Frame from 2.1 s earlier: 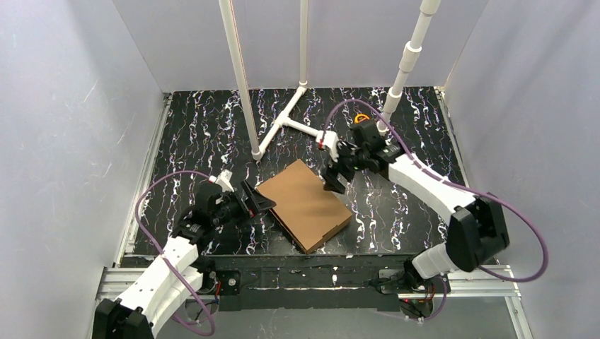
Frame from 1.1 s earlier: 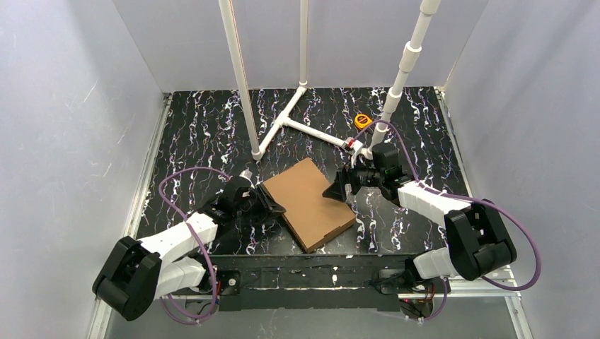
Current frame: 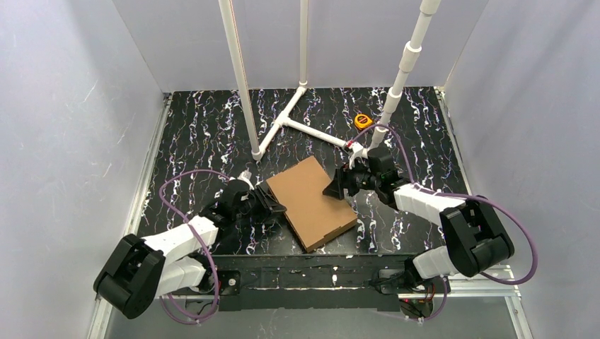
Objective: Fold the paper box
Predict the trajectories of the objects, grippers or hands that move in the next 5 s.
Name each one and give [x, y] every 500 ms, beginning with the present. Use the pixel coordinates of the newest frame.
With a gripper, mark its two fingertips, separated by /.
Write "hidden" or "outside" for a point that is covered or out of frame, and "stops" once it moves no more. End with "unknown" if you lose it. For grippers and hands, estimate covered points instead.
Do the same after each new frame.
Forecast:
brown cardboard box: [312, 203] [319, 184] [310, 185] [302, 193] [308, 193] [319, 189] [331, 185] [342, 182] [343, 181] [337, 176] [320, 173]
robot's left gripper: [283, 211]/[285, 210] [294, 201]/[296, 199] [284, 194]/[286, 192] [265, 201]/[269, 197] [264, 207]/[268, 203] [266, 205]/[269, 202] [284, 208]/[288, 205] [302, 198]/[306, 196] [314, 189]/[319, 186] [314, 191]/[318, 189] [309, 192]/[313, 189]
robot's right gripper: [322, 191]/[333, 185] [322, 166]/[332, 158] [301, 190]/[305, 174] [300, 220]/[293, 200] [298, 245]/[286, 226] [317, 187]/[315, 163] [371, 173]/[381, 169] [364, 170]/[381, 171] [359, 175]/[373, 178] [353, 173]/[367, 170] [335, 166]/[348, 152]

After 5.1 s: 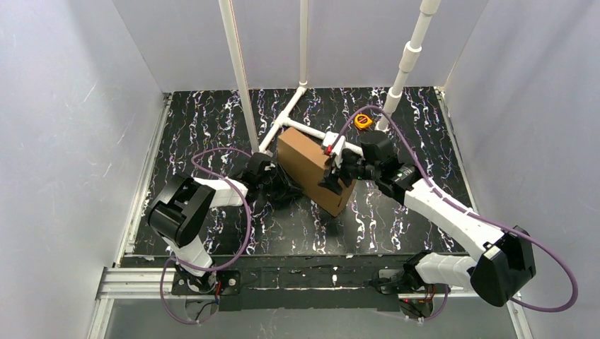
brown cardboard box: [316, 172] [316, 181] [323, 184] stops
robot's left gripper: [298, 192]/[302, 189] [289, 194]/[292, 191] [278, 201]/[281, 198] [238, 178]/[258, 174] [206, 152]/[233, 152] [213, 156]/[238, 156] [218, 158]/[241, 157] [219, 162]/[242, 162] [215, 163]/[240, 164] stops
robot's right gripper: [318, 184]/[326, 164] [306, 225]/[302, 201] [312, 235]/[303, 211] [371, 177]/[387, 158] [419, 117]/[451, 114] [426, 118]/[460, 118] [423, 121]/[455, 121] [425, 123]/[455, 126] stops

